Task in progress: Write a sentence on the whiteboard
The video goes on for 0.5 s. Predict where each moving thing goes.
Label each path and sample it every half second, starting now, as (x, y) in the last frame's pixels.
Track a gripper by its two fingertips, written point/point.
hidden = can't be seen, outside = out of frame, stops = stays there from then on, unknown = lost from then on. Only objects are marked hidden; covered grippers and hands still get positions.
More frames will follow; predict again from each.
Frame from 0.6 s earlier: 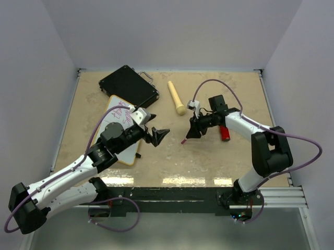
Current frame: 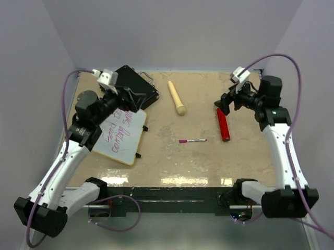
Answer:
robot's left gripper: (130, 89)/(146, 95) (120, 83)/(138, 90)
robot's right gripper: (214, 103)/(228, 89) (234, 84)/(257, 79)

